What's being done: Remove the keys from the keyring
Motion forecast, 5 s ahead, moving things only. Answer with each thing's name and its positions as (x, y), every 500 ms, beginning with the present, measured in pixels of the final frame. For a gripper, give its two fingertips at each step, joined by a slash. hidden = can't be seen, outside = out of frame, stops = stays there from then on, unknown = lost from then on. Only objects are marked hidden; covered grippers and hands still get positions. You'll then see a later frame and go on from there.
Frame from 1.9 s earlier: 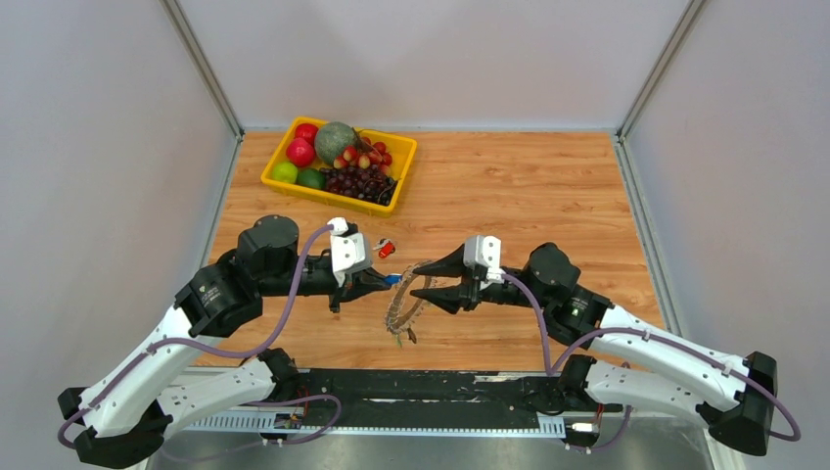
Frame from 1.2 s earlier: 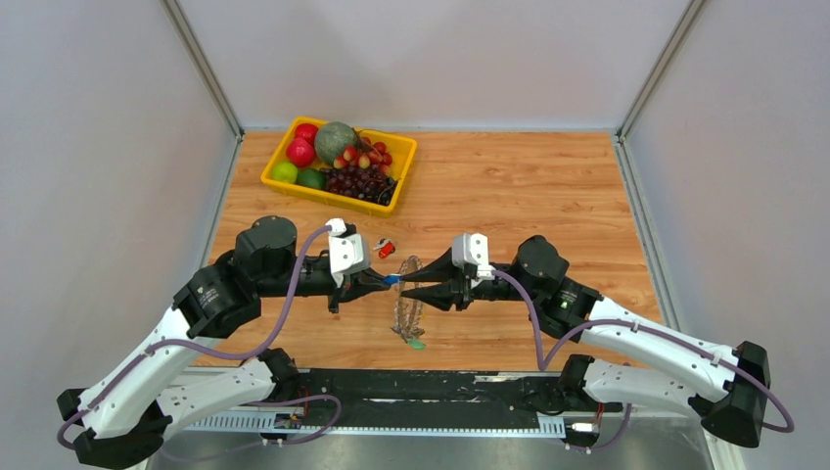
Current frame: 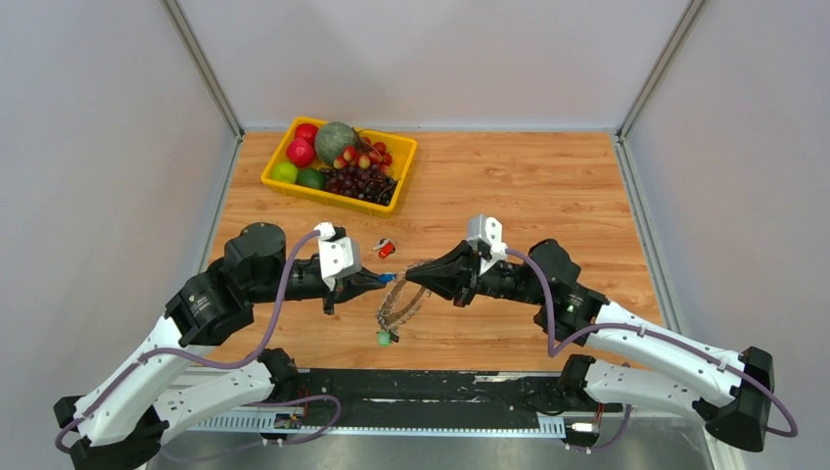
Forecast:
large metal keyring with keys: (403, 300) (399, 300) (395, 303) (398, 299) (397, 317) (402, 317) (398, 317) (396, 320) (407, 321) stops
blue-capped key: (386, 278) (389, 279) (386, 279) (386, 283) (391, 292) (393, 293) (391, 293) (389, 291) stops
robot's right gripper: (406, 274)/(406, 274) (401, 268)/(401, 268) (406, 260)/(406, 260) (409, 286)/(414, 263) (404, 311)/(403, 281) (400, 310)/(398, 293) (399, 308)/(397, 298) (391, 301)/(391, 300) (396, 296)/(396, 296) (401, 289)/(401, 289) (401, 283)/(401, 282)

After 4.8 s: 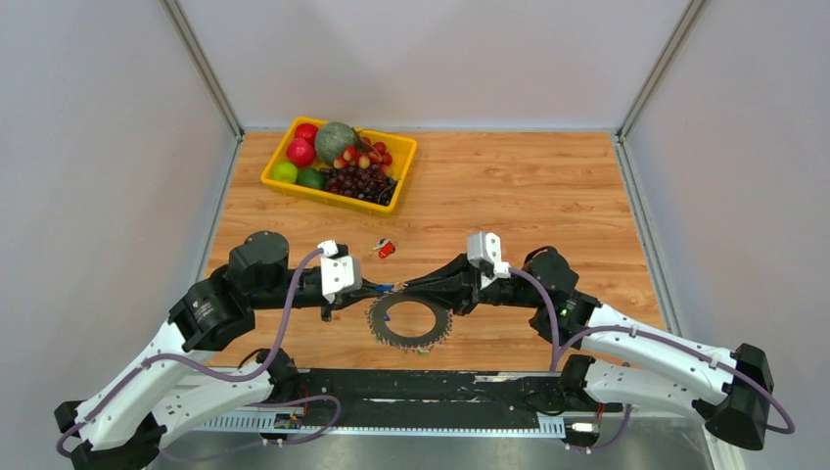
large metal keyring with keys: (410, 319) (407, 318) (405, 303) (404, 300) (405, 287) (413, 302) (386, 293) (410, 292) (416, 286) (412, 281) (405, 279)
blue-capped key: (384, 288) (385, 281) (383, 273) (382, 268) (382, 267) (386, 270) (388, 270) (389, 271) (389, 268) stops
robot's left gripper: (383, 292)/(383, 292) (386, 288)/(386, 288) (380, 276)/(380, 276) (377, 273)/(377, 273) (376, 271)/(376, 271) (381, 273)/(381, 273) (383, 274)/(383, 274) (383, 275)/(383, 275) (382, 273)/(382, 273) (388, 271)/(388, 271) (386, 267)/(386, 267)
robot's right gripper: (403, 286)/(403, 286) (398, 275)/(398, 275) (396, 262)/(396, 262) (396, 262)/(396, 262) (402, 270)/(407, 262) (410, 280)/(416, 261) (400, 283)/(403, 266) (396, 275)/(396, 275) (404, 268)/(404, 268) (410, 255)/(410, 255) (410, 254)/(410, 254)

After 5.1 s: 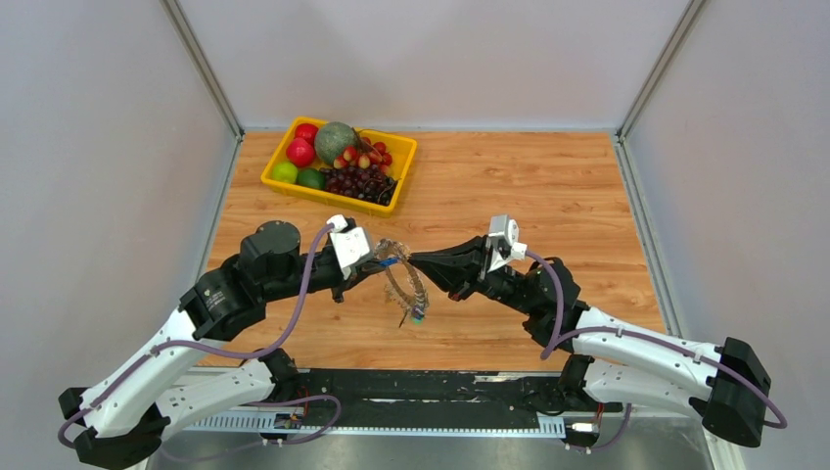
large metal keyring with keys: (403, 279) (410, 283) (391, 288) (394, 284) (392, 269) (388, 256) (388, 257) (383, 252) (392, 264) (394, 265) (392, 273)
blue-capped key: (388, 262) (382, 259) (378, 263) (383, 264) (381, 249) (377, 236) (377, 234) hidden (384, 235) (387, 242) (389, 247)
robot's left gripper: (384, 265)/(384, 265) (379, 262)/(379, 262) (374, 267)/(374, 267) (379, 269)/(379, 269) (378, 260)/(378, 260) (370, 241)/(370, 241) (374, 241)/(374, 241) (374, 241)/(374, 241) (381, 244)/(381, 244) (385, 251)/(385, 251) (386, 257)/(386, 257)
robot's right gripper: (409, 257)/(409, 257) (400, 264)/(400, 264) (388, 272)/(390, 268) (400, 274)/(406, 256) (415, 284)/(422, 262) (417, 288)/(424, 265) (409, 287)/(416, 267) (403, 281)/(413, 260) (394, 286)/(409, 260) (401, 269)/(421, 247) (413, 270)/(427, 249)

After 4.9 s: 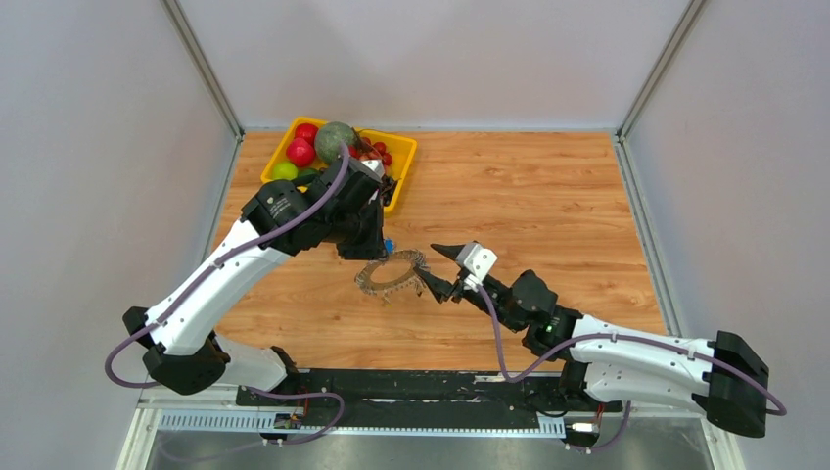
large metal keyring with keys: (392, 273) (398, 274) (396, 282) (393, 284) (396, 279) (405, 283) (407, 279) (403, 261) (416, 274) (410, 253) (412, 261)
blue-capped key: (389, 247) (390, 251) (392, 255) (393, 256) (393, 255) (399, 257) (403, 252) (402, 240) (403, 240) (405, 241) (407, 247)
robot's left gripper: (386, 256)/(386, 256) (389, 260)/(389, 260) (390, 268)/(390, 268) (391, 266)/(391, 266) (390, 264)/(390, 264) (391, 262)/(391, 262) (406, 272)/(406, 272) (399, 248)/(399, 248) (400, 246)/(400, 246) (400, 249)/(400, 249) (404, 256)/(404, 256)
robot's right gripper: (414, 268)/(430, 246) (396, 281)/(406, 259) (394, 266)/(403, 250) (394, 266)/(400, 253) (401, 258)/(401, 258) (410, 265)/(410, 265) (407, 276)/(407, 276) (422, 287)/(426, 278) (414, 271)/(420, 259) (416, 261)/(421, 252) (413, 260)/(417, 252)

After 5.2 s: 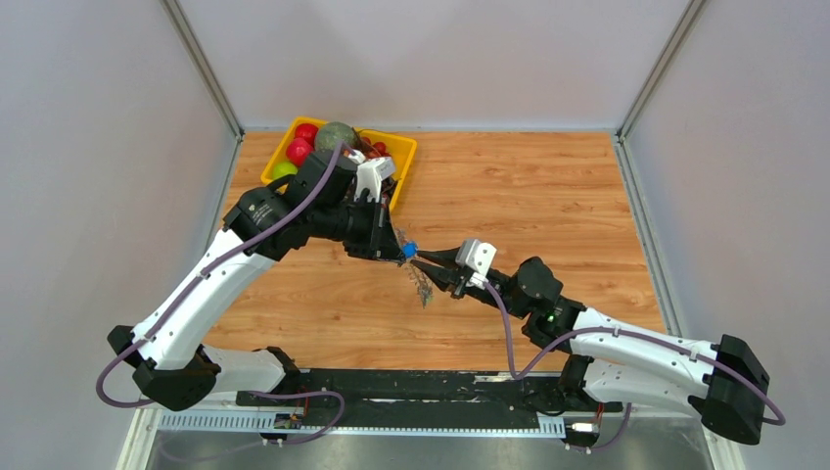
large metal keyring with keys: (414, 266) (416, 272) (414, 272) (410, 273) (410, 273) (409, 277) (408, 283) (409, 291) (443, 270) (450, 253) (444, 239)
blue-capped key: (409, 251) (407, 248) (405, 247) (405, 248) (405, 250) (408, 254) (411, 256) (407, 240) hidden hidden (380, 257)
robot's left gripper: (404, 258)/(404, 258) (403, 257)/(403, 257) (402, 254)/(402, 254) (401, 256)/(401, 256) (402, 258)/(402, 258) (402, 259)/(402, 259) (407, 269)/(407, 269) (406, 242)/(406, 242) (380, 248)/(380, 248) (378, 252)/(380, 251) (355, 232)/(390, 229)
robot's right gripper: (411, 260)/(414, 254) (416, 256)/(418, 252) (418, 259)/(421, 253) (415, 261)/(419, 252) (412, 260)/(416, 250) (410, 258)/(410, 258) (408, 268)/(408, 268) (408, 288)/(408, 288) (444, 249)/(444, 249) (473, 235)/(473, 235) (447, 220)/(447, 220)

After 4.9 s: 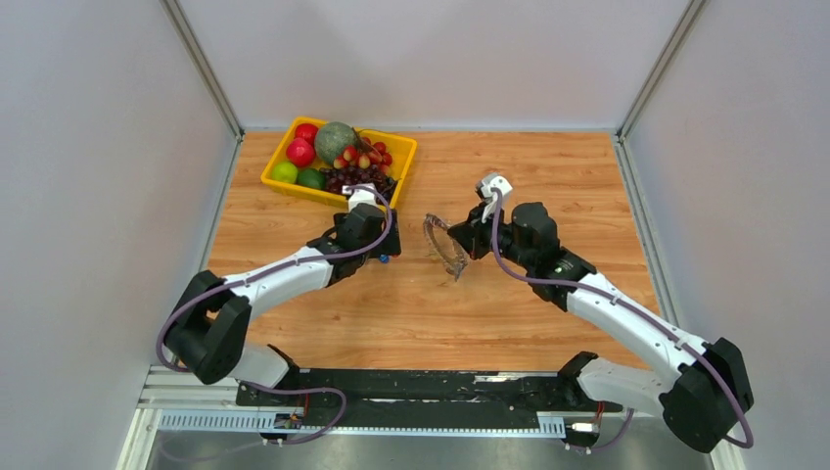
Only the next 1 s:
large metal keyring with keys: (445, 244) (461, 212) (494, 188)
robot's left gripper: (360, 241)/(394, 238) (343, 239)/(378, 235) (338, 252)/(372, 246)
robot's right gripper: (450, 229)/(450, 229) (474, 190)/(474, 190) (503, 148)/(535, 157)

